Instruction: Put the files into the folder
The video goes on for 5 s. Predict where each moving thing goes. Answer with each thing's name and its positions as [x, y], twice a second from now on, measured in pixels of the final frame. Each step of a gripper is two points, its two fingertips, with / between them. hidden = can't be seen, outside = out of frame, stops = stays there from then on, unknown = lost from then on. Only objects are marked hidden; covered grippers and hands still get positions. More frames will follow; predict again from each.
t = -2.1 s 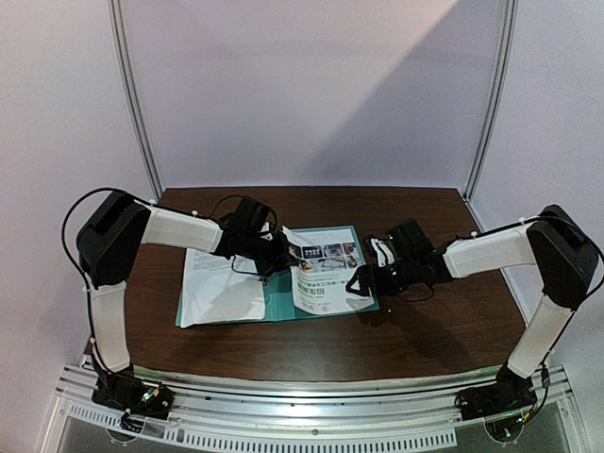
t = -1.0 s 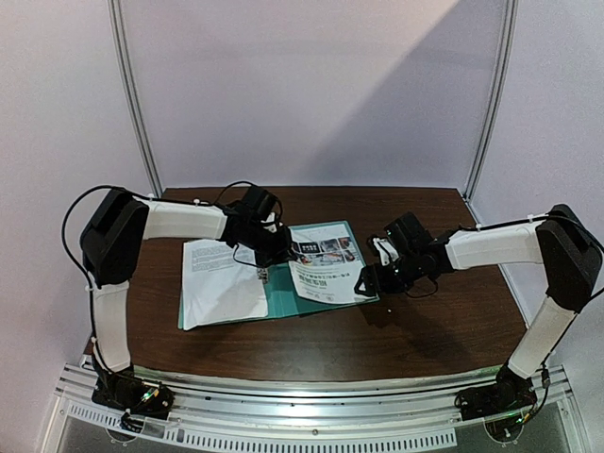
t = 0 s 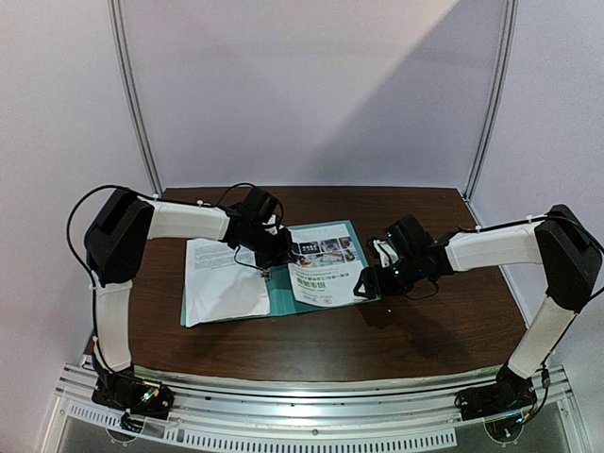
robot's left gripper: [295, 260]/[295, 260] [300, 256]/[300, 256] [297, 256]/[301, 255] [282, 255]/[298, 252] [253, 231]/[281, 228] [196, 258]/[223, 253] [180, 263]/[202, 256] [190, 242]/[206, 235] [199, 234]/[208, 229] [198, 229]/[211, 223] [209, 224]/[219, 219]
robot's right gripper: [355, 292]/[376, 291] [355, 293]/[376, 291] [357, 294]/[379, 292] [361, 290]/[383, 287] [358, 283]/[380, 280] [351, 274]/[373, 273] [347, 262]/[370, 262] [363, 249]/[385, 254] [358, 251]/[377, 256] [354, 249]/[370, 254] [353, 249]/[369, 254]

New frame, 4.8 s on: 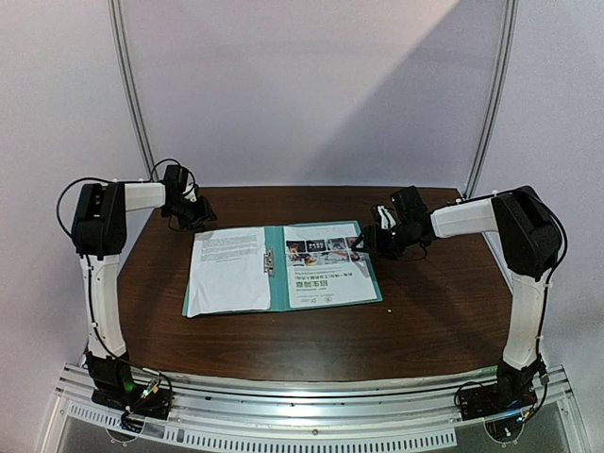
teal folder: [279, 267] [280, 279] [281, 296] [279, 317] [278, 323] [278, 323] [278, 323] [278, 323] [279, 322] [284, 318] [289, 311]
colour printed brochure: [326, 264] [327, 272] [328, 283] [328, 299] [328, 302] [328, 302] [328, 302] [328, 302] [329, 302] [332, 299] [335, 296]
white text sheets: [228, 271] [229, 289] [229, 312] [229, 339] [231, 348] [231, 348] [231, 348] [231, 348] [232, 347] [238, 338] [245, 323]
robot's left gripper: [205, 224]/[216, 218] [214, 237]/[225, 232] [213, 264]/[224, 260] [209, 288]/[221, 285] [177, 292]/[207, 282] [178, 326]/[207, 318] [176, 368]/[205, 362] [187, 382]/[214, 372] [194, 381]/[218, 371] [199, 366]/[220, 354] [210, 329]/[228, 318]
robot's right gripper: [353, 248]/[369, 254] [356, 254]/[371, 259] [363, 274]/[378, 278] [370, 292]/[385, 296] [372, 294]/[389, 297] [373, 293]/[391, 296] [373, 292]/[392, 296] [372, 292]/[392, 295] stops

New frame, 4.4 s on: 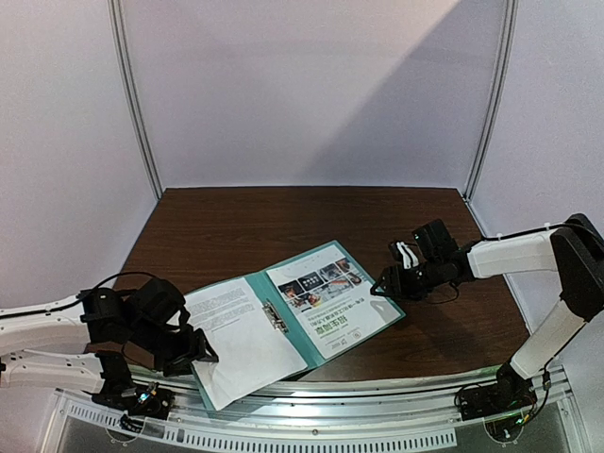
teal folder: [283, 319] [288, 312] [293, 305] [292, 303] [289, 301] [287, 303] [286, 303] [286, 303] [284, 303] [279, 304] [271, 307]
colour printed brochure: [331, 299] [334, 296] [338, 294] [335, 293] [331, 293] [329, 294] [330, 294] [331, 294] [330, 294] [326, 298] [320, 305]
white text sheets: [237, 341] [244, 325] [251, 309] [251, 301] [248, 298] [243, 302] [243, 302] [243, 302] [241, 302] [234, 304] [224, 305]
robot's left gripper: [197, 371]/[219, 360] [209, 335]/[228, 322] [225, 308]/[225, 308] [223, 294]/[223, 294] [221, 300]/[221, 300] [216, 305]/[216, 305] [215, 305]/[215, 305] [215, 305]/[215, 305] [213, 306]/[213, 306] [207, 307]/[207, 307] [195, 308]/[195, 308]
robot's right gripper: [371, 292]/[389, 295] [370, 292]/[387, 295] [371, 294]/[388, 296] [368, 292]/[386, 293] [319, 301]/[327, 299] [293, 329]/[297, 328] [300, 331]/[303, 330] [306, 328]/[309, 326] [297, 335]/[302, 333] [294, 292]/[314, 287] [353, 269]/[378, 269]

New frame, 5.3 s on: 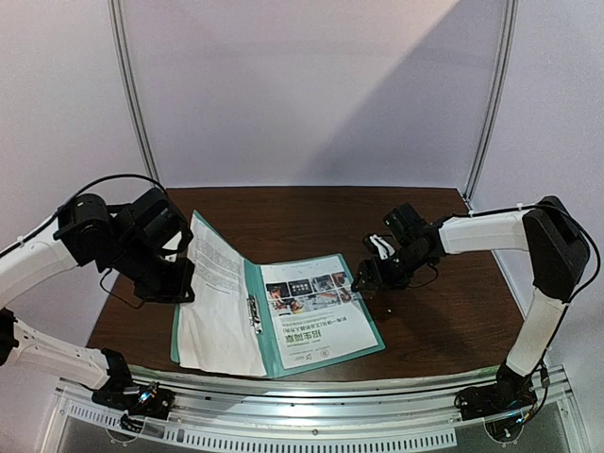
teal folder: [265, 308] [269, 305] [277, 303] [288, 302] [295, 302] [306, 307] [312, 314] stops
white text sheets: [216, 302] [223, 292] [236, 286] [261, 282] [280, 289] [302, 294] [314, 313] stops
robot's left gripper: [193, 299]/[193, 299] [205, 286]/[207, 286] [231, 276]/[241, 276] [264, 266]/[276, 264] [281, 265]/[301, 261] [299, 264]/[322, 257] [298, 262]/[320, 255] [278, 274]/[303, 271] [256, 297]/[282, 298] [254, 313]/[279, 314] [258, 319]/[281, 319]
robot's right gripper: [353, 289]/[376, 289] [345, 296]/[363, 299] [344, 298]/[360, 302] [343, 299]/[359, 303] [345, 301]/[361, 305] [347, 303]/[364, 306] [367, 303]/[389, 304] [380, 291]/[403, 290] [364, 305]/[384, 305] [354, 316]/[373, 317] [343, 310]/[362, 312]

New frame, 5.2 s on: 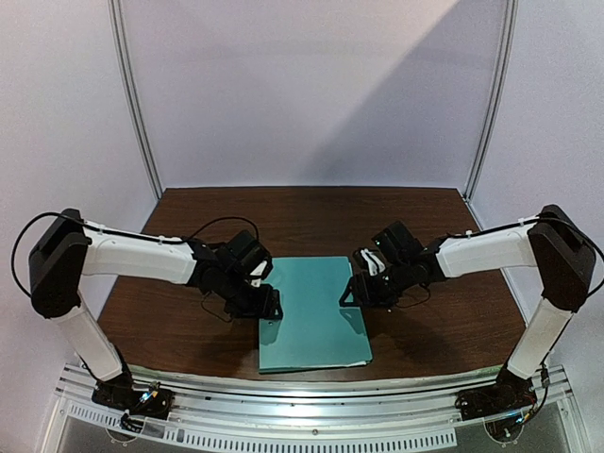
teal folder: [311, 312] [331, 292] [350, 274] [357, 274] stops
white text sheets: [313, 312] [332, 293] [352, 275] [359, 275] stops
robot's left gripper: [260, 316]/[282, 316] [284, 292]/[305, 291] [306, 274]/[325, 271] [310, 274]/[329, 269] [308, 271]/[327, 267] [292, 246]/[313, 243] [229, 213]/[265, 211] [160, 210]/[199, 209] [128, 226]/[167, 224] [124, 229]/[163, 231] [120, 228]/[159, 229]
robot's right gripper: [341, 304]/[359, 305] [357, 282]/[376, 285] [376, 269]/[394, 272] [380, 268]/[399, 271] [380, 263]/[402, 265] [386, 247]/[412, 248] [393, 223]/[424, 225] [410, 238]/[440, 239] [426, 264]/[457, 267] [431, 285]/[462, 287] [431, 290]/[462, 292]

